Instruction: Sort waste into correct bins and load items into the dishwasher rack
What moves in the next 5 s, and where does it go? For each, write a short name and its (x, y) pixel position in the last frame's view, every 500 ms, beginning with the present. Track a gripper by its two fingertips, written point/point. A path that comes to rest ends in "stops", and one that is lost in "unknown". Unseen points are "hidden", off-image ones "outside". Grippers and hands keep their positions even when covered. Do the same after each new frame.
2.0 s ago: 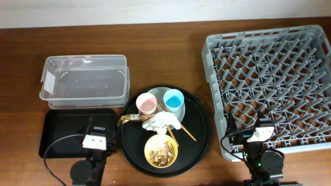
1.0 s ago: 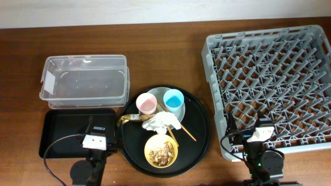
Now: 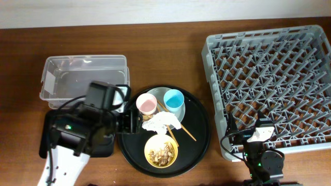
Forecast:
crumpled white napkin: (161, 122) (161, 122) (163, 123) (129, 108) (94, 92) (80, 85) stops
gold snack wrapper: (137, 119) hidden (137, 119) (137, 119) (137, 119) (138, 119) (128, 110) (102, 88) (97, 75) (101, 72) (101, 72)
robot's left gripper: (122, 118)/(141, 118) (147, 122)/(168, 123) (165, 123)/(165, 123) (108, 82)/(108, 82) (81, 81)/(99, 70) (127, 130)/(133, 121) (133, 124)/(134, 122) (111, 89)/(111, 89) (91, 86)/(107, 74) (163, 149)/(187, 157) (135, 137)/(161, 142)

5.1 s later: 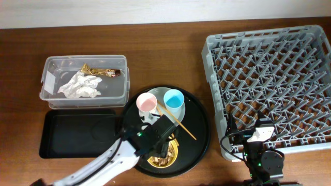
yellow bowl: (161, 151) (161, 151) (145, 139) (144, 139) hidden hidden hidden (84, 122) (92, 114) (77, 111) (77, 108)
food scraps: (161, 154) (161, 154) (146, 141) (145, 142) hidden hidden hidden (82, 125) (86, 128) (78, 132) (77, 133)
robot's left gripper: (134, 140)/(160, 145) (144, 145)/(149, 145) (126, 142)/(131, 142) (155, 136)/(170, 139) (156, 139)/(165, 141) (160, 139)/(160, 139) (139, 122)/(139, 122) (92, 112)/(92, 112) (91, 109)/(91, 109) (69, 108)/(69, 108) (70, 108)/(70, 108)

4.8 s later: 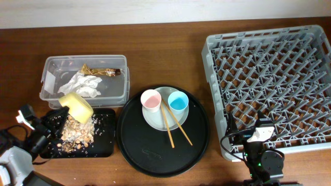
yellow bowl: (77, 107) (78, 108) (141, 132) (151, 149) stops
pink cup: (151, 100) (151, 100) (151, 100) (151, 100) (151, 100) (151, 100) (151, 100) (151, 101) (165, 83) (183, 97) (186, 100)
robot's left gripper: (68, 107)/(68, 107) (70, 107)/(70, 107) (158, 137)/(158, 137) (150, 132)/(170, 135) (134, 96)/(145, 94) (140, 104)/(150, 102) (140, 104)/(150, 102) (137, 107)/(145, 105) (146, 73)/(146, 73) (173, 93)/(173, 93) (176, 95)/(176, 95)
robot's right gripper: (231, 113)/(257, 111) (231, 113)/(257, 111) (231, 113)/(257, 111) (231, 113)/(257, 111) (231, 113)/(257, 111) (231, 113)/(257, 111) (231, 113)/(257, 111) (231, 113)/(257, 111) (222, 125)/(246, 107) (207, 125)/(200, 91) (194, 114)/(188, 90)

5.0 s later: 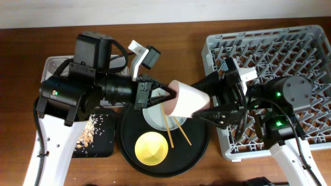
yellow bowl: (151, 149) (147, 149) (147, 149) (147, 149) (156, 153) (172, 156) stops
pink cup: (186, 100) (193, 135) (192, 140) (192, 138) (190, 132) hidden (188, 123) (188, 122) stops
blue cup: hidden (178, 103) (178, 103) (178, 103) (170, 102) (158, 103) stops
grey plate: (165, 108) (165, 108) (165, 108) (165, 108) (159, 110) (151, 116) stops
wooden chopstick: (167, 125) (178, 132) (178, 132) (178, 132) (177, 129) (176, 119) stops
wooden chopstick: (177, 122) (207, 153) (204, 156) (204, 156) (204, 158) (210, 146) stops
robot's left gripper: (176, 95)/(176, 95) (150, 87)/(150, 87) (166, 104)/(174, 105) (198, 138)/(210, 145) (192, 137)/(193, 138) (163, 108)/(175, 111) (112, 85)/(128, 82) (112, 87)/(128, 83) (111, 87)/(128, 84) stops
robot's right gripper: (194, 114)/(188, 90) (213, 88)/(211, 75) (226, 103)/(242, 105) (236, 106)/(260, 110) (236, 105)/(260, 110) (232, 104)/(253, 107) (188, 127)/(199, 128) (187, 125)/(191, 126) (189, 117)/(191, 117) (184, 116)/(188, 117) (195, 118)/(196, 118)

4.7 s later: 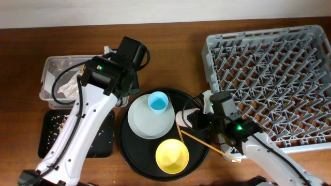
pink cup: (188, 118) (190, 121) (192, 125) (193, 126) (192, 124) (192, 124) (193, 122) (193, 115) (194, 109) (194, 109) (189, 100)
robot's left gripper: (111, 89)/(128, 86) (111, 89)/(127, 86) (110, 89)/(127, 87) (110, 90)/(127, 87) (110, 90)/(127, 87) (111, 90)/(128, 88) (111, 91)/(128, 88) (111, 91)/(128, 88) (174, 98)/(188, 100) (182, 110)/(194, 111) (180, 104)/(180, 104)
robot's right gripper: (187, 117)/(188, 117) (186, 119)/(186, 119) (191, 116)/(196, 114) (195, 128)/(203, 128) (196, 125)/(205, 125) (187, 125)/(194, 124) (187, 122)/(187, 122) (181, 117)/(195, 113) (245, 102)/(275, 108) (244, 104)/(274, 110) (241, 105)/(271, 109)

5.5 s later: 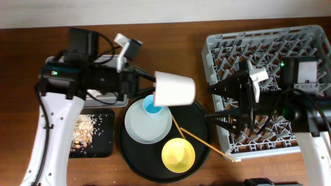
pink cup: (174, 89) (184, 103) (179, 96) (185, 100) (185, 98) (182, 85) (237, 66) hidden hidden hidden hidden
blue cup: (153, 105) (153, 105) (153, 105) (153, 105) (153, 105) (153, 105) (153, 105) (153, 105) (153, 105) (158, 101) (184, 81)
robot's left gripper: (163, 84)/(163, 84) (179, 95)/(179, 95) (170, 89)/(170, 89) (180, 94)/(180, 94) (178, 93)/(178, 93) (168, 91)/(171, 94) (141, 90)/(150, 92) (142, 91)/(150, 93) (127, 108)/(138, 106) (139, 111)/(145, 109) (166, 82)/(166, 82)
robot's right gripper: (207, 116)/(208, 89) (201, 121)/(197, 93) (197, 118)/(195, 89) (191, 123)/(186, 98) (188, 115)/(184, 95) (183, 98)/(187, 85) (232, 75)/(247, 75) (218, 78)/(242, 77) (199, 123)/(214, 119) (199, 122)/(214, 118) (189, 96)/(209, 84)

